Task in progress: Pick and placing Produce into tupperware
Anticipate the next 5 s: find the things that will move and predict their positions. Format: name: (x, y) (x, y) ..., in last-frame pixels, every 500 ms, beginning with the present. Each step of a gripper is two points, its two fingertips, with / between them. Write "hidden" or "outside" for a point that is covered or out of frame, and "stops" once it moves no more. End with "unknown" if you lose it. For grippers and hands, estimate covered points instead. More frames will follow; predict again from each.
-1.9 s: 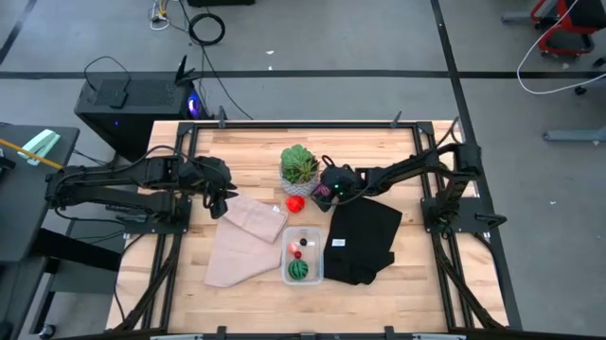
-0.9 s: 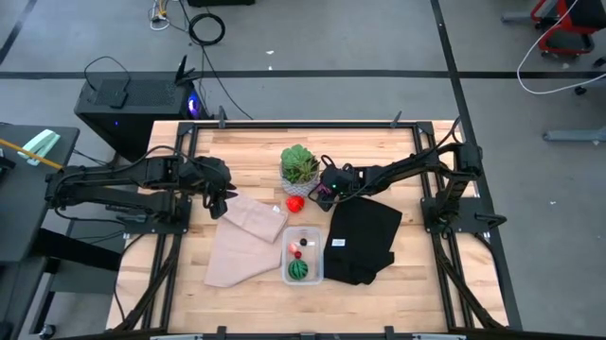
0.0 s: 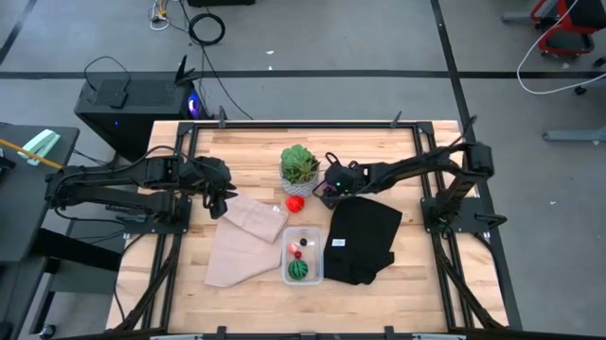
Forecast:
purple toy onion: (328, 189) (347, 190) (317, 185) (288, 180) (274, 201) (281, 230) (293, 242) (298, 246) (301, 249) (303, 251) (306, 251)
robot's right gripper: (324, 190)/(334, 179) (339, 195)/(348, 184) (319, 191)/(323, 179) (278, 182)/(280, 162) (268, 218)/(264, 197) (279, 243)/(276, 224) (301, 252)/(300, 234) (302, 256)/(301, 238) (305, 262)/(304, 244) stops

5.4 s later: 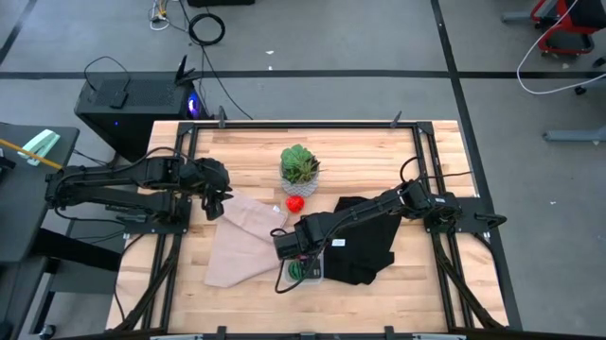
robot's left gripper: (232, 190)/(233, 196) (232, 190)/(233, 196) (232, 190)/(233, 196) (234, 189)/(235, 196) (241, 186)/(242, 192) (243, 184)/(244, 190) (243, 182)/(245, 189) (246, 180)/(247, 186) (250, 181)/(251, 187) (273, 195)/(275, 198) (279, 201)/(279, 201)
robot's right gripper: (308, 262)/(308, 243) (308, 263)/(308, 243) (321, 251)/(320, 231) (325, 216)/(329, 196) (309, 149)/(317, 135) (304, 134)/(308, 124) (358, 153)/(360, 148) (371, 174)/(371, 174) (371, 201)/(371, 201) stops

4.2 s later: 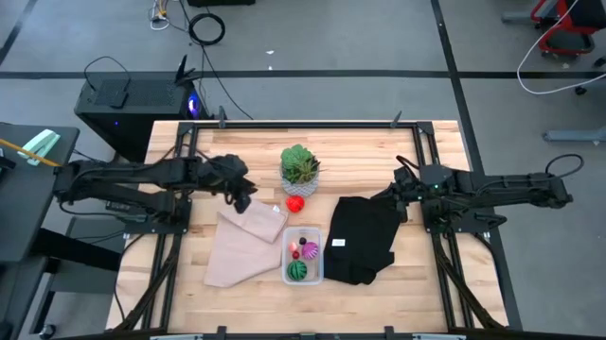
robot's left gripper: (255, 185)/(257, 190) (274, 196)/(277, 199) (285, 205)/(286, 206) (297, 209)/(302, 211) (289, 207)/(305, 212) (286, 201)/(309, 207) (286, 207)/(308, 213) (285, 206)/(305, 216) (284, 206)/(306, 213) (285, 205)/(308, 207) (288, 207)/(310, 208)

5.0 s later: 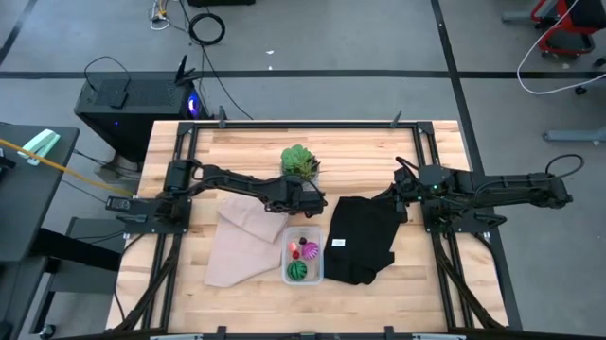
robot's left gripper: (288, 207)/(310, 208) (292, 206)/(314, 208) (295, 205)/(317, 208) (295, 205)/(317, 208) (298, 208)/(315, 210) (299, 215)/(314, 217) (300, 212)/(313, 214) (301, 210)/(315, 213) (291, 202)/(305, 204) (251, 195)/(261, 198) (222, 200)/(223, 201)
robot's right gripper: (371, 200)/(371, 200) (371, 200)/(371, 199) (371, 200)/(371, 200) (371, 200)/(371, 199) (371, 200)/(371, 200) (371, 200)/(371, 200) (371, 200)/(371, 200) (371, 200)/(371, 199) (372, 202)/(372, 201) (366, 201)/(367, 197) (358, 187)/(359, 185)

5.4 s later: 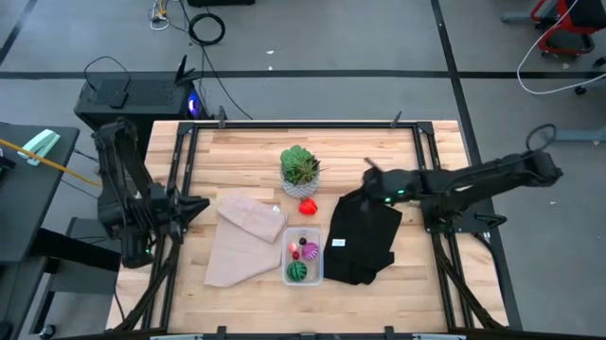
robot's right gripper: (343, 201)/(345, 196) (327, 217)/(331, 204) (323, 200)/(334, 190) (340, 207)/(348, 197) (329, 208)/(338, 192) (317, 212)/(326, 194) (311, 213)/(320, 195) (311, 214)/(320, 196) (311, 218)/(317, 201) (311, 216)/(317, 199) (309, 214)/(316, 198)

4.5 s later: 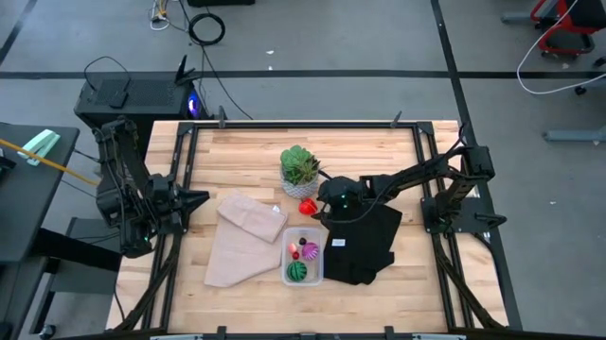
red toy pepper: (308, 206) (308, 206) (308, 206) (308, 206) (309, 205) (308, 206) (312, 207) (327, 199) (338, 190) (318, 182) (282, 185)
robot's right gripper: (311, 216)/(317, 199) (309, 214)/(316, 198) (308, 213)/(316, 197) (305, 215)/(313, 200) (305, 212)/(313, 198) (306, 212)/(312, 201) (308, 213)/(314, 201) (324, 206)/(331, 193) (337, 197)/(344, 184) (324, 190)/(326, 172) (282, 194)/(282, 175)

